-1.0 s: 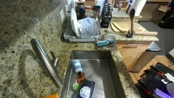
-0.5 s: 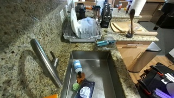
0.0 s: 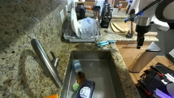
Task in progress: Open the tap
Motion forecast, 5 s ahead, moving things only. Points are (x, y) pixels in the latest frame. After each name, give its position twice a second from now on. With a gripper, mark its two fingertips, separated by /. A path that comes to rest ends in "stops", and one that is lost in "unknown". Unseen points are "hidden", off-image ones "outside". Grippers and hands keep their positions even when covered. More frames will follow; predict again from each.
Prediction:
gripper: (138, 40)/(138, 47) (116, 42)/(115, 51) (116, 43)/(115, 51) (91, 58)/(89, 68) (80, 58)/(77, 67) (66, 53)/(61, 61) (62, 52)/(55, 60) (60, 49)/(54, 55) (59, 49)/(52, 56) (60, 47)/(53, 54) (63, 40)/(57, 45)

